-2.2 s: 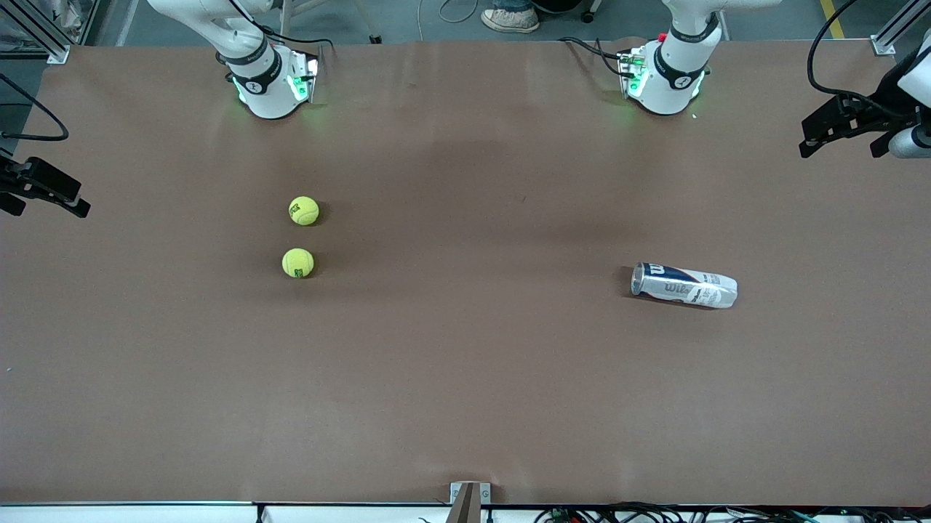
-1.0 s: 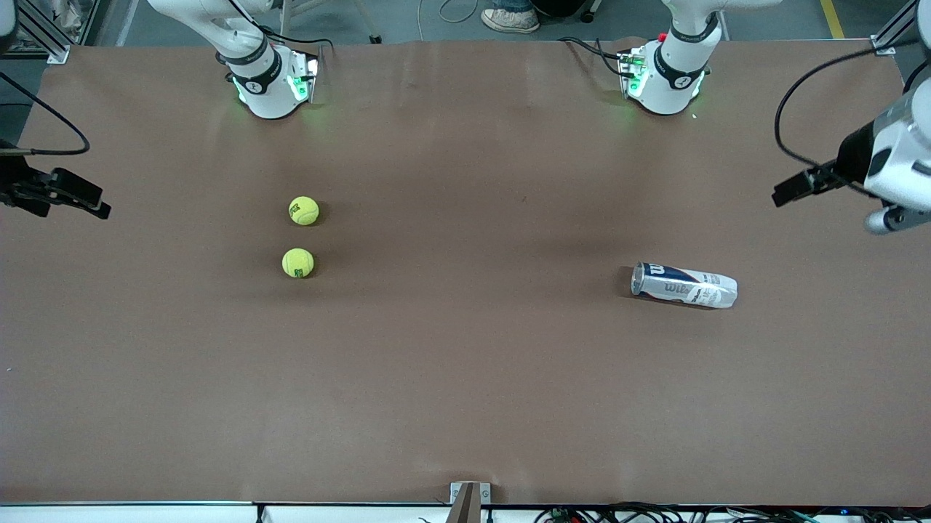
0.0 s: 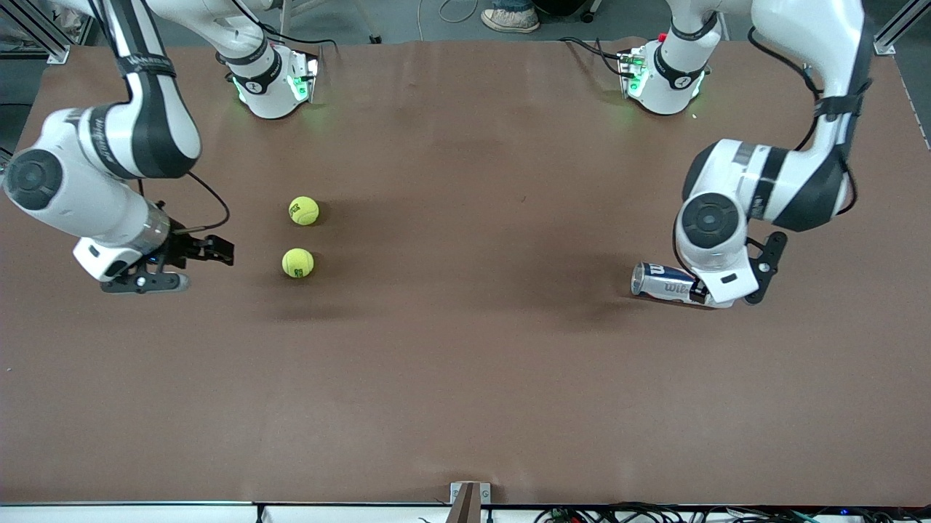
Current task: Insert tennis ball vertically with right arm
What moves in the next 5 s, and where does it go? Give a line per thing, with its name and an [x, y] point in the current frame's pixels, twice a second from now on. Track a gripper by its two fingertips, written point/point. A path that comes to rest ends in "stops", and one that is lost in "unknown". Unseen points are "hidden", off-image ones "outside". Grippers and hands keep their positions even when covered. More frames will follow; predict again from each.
white and blue tennis ball can: [684, 285] [684, 285] [684, 285] [684, 286] [684, 288] [677, 294] [631, 289] [551, 270] [487, 260] [447, 259] [417, 251]
robot's left gripper: [705, 289]/[722, 249] [696, 303]/[704, 264] [688, 307]/[693, 269] [685, 307]/[690, 270] [686, 303]/[690, 274] [684, 312]/[687, 283] [639, 309]/[642, 278] [555, 291]/[558, 258] [486, 279]/[489, 247] [453, 282]/[452, 250] [419, 273]/[420, 242]
robot's right gripper: [186, 264]/[230, 261] [226, 279]/[267, 274] [252, 277]/[291, 272] [273, 271]/[311, 268] [273, 270]/[310, 269] [271, 266]/[308, 263] [275, 265]/[312, 262] [277, 262]/[314, 259] [282, 264]/[318, 260] stops

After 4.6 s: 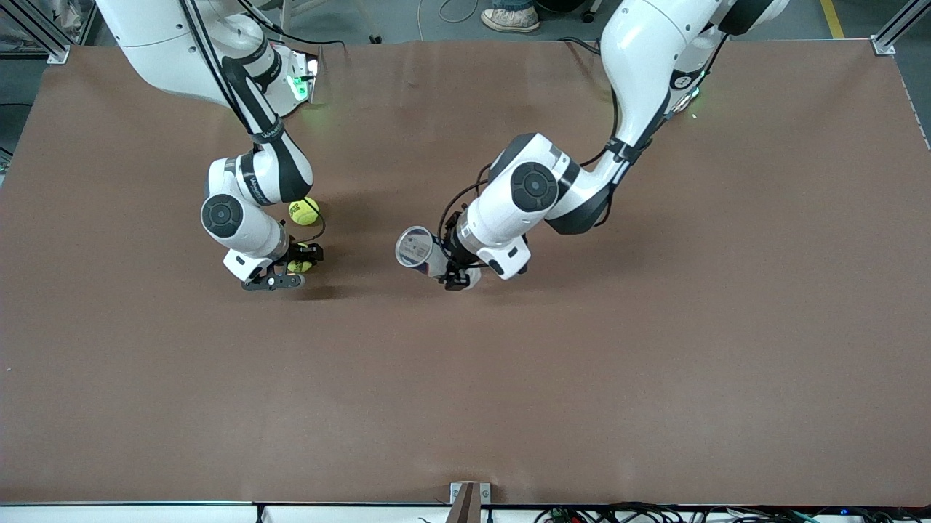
yellow tennis ball: [300, 259] [293, 253] [281, 235] [309, 222] [337, 210] [351, 210] [362, 211] [365, 214] hidden hidden hidden
white and blue tennis ball can: [438, 259] [411, 248] [390, 240] [384, 231] [379, 223] [381, 226] [384, 231] stops
robot's left gripper: [442, 281]/[442, 249] [415, 273]/[416, 242] [390, 261]/[391, 230] [384, 255]/[385, 224] [373, 243]/[376, 212] [379, 250]/[382, 220] stops
robot's right gripper: [289, 264]/[314, 261] [284, 260]/[309, 258] [266, 233]/[295, 235] [301, 200]/[331, 207] [331, 211]/[360, 220] [344, 210]/[372, 219] [347, 211]/[376, 219] [337, 209]/[380, 221] [263, 225]/[307, 237] [243, 239]/[283, 247] [260, 228]/[296, 235]

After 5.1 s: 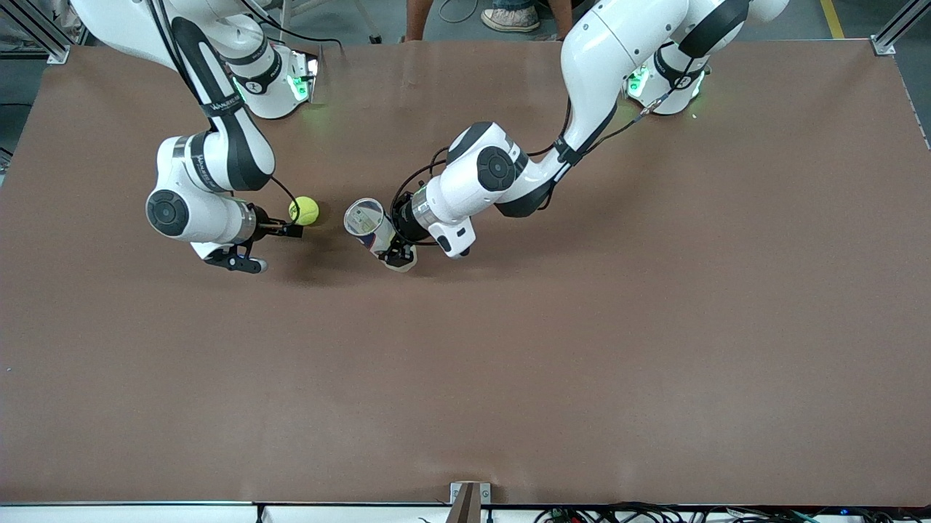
yellow tennis ball: [304, 211] [304, 211] [304, 211] [304, 210] [303, 207] [302, 203] [306, 205] [311, 207] [334, 213] [353, 219] [364, 226]
robot's right gripper: [262, 224]/[298, 231] [266, 218]/[301, 225] [276, 213]/[310, 219] [283, 212]/[316, 217] [292, 212]/[315, 215] [278, 198]/[305, 200] [255, 195]/[285, 200] [303, 213]/[332, 222] [335, 221]/[363, 229] [338, 220]/[366, 229] [329, 218]/[371, 230]

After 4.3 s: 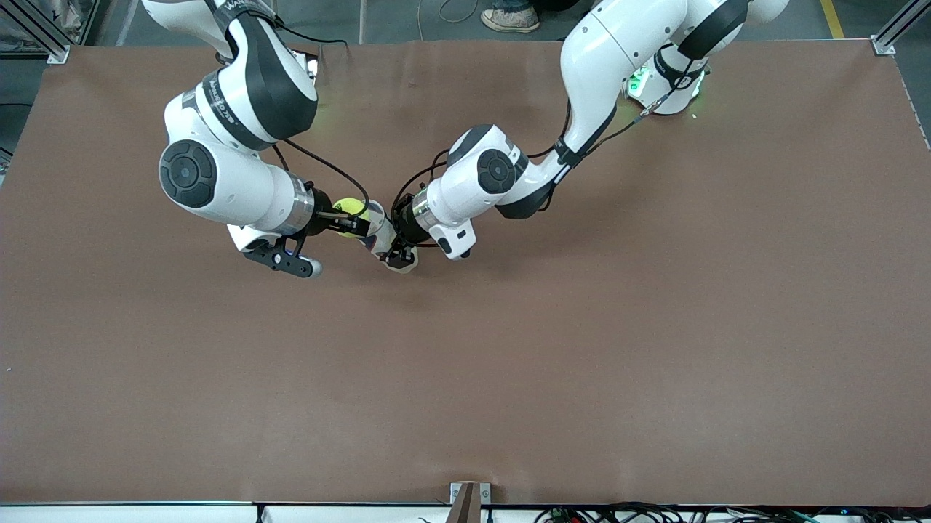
yellow tennis ball: [349, 216] [360, 224] [372, 231] [383, 238] [386, 240] [389, 241] [391, 243] stops
white and blue tennis ball can: [383, 235] [384, 239] [386, 242] [387, 246] [390, 247] [393, 249] [396, 250] stops
robot's left gripper: [382, 259]/[385, 229] [382, 259]/[385, 229] [382, 259]/[385, 229] [386, 269]/[389, 238] [389, 269]/[393, 240] [392, 271]/[396, 242] [394, 275]/[399, 238] [395, 277]/[400, 240] [404, 283]/[408, 246] [412, 279]/[416, 243] [434, 293]/[436, 257]
robot's right gripper: [337, 220]/[366, 229] [330, 218]/[370, 230] [320, 210]/[363, 222] [215, 177]/[261, 188] [124, 150]/[171, 160] [60, 154]/[109, 161] [37, 193]/[93, 197] [11, 195]/[78, 197] [9, 209]/[75, 212] stops

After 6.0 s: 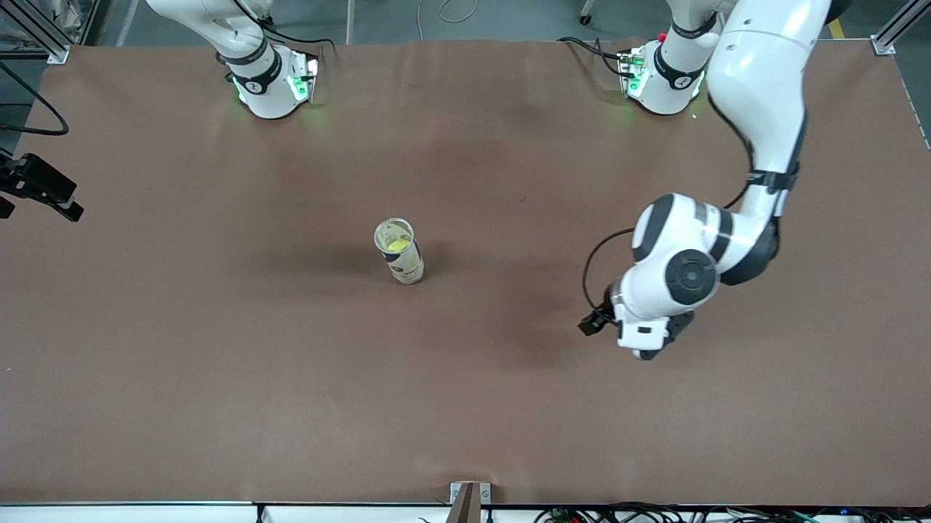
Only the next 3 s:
robot's left gripper: [585, 323]/[614, 295] [659, 317]/[700, 295] [714, 276]/[766, 268] [742, 224]/[802, 226] [756, 172]/[820, 175] [765, 146]/[831, 149] [764, 147]/[829, 148]

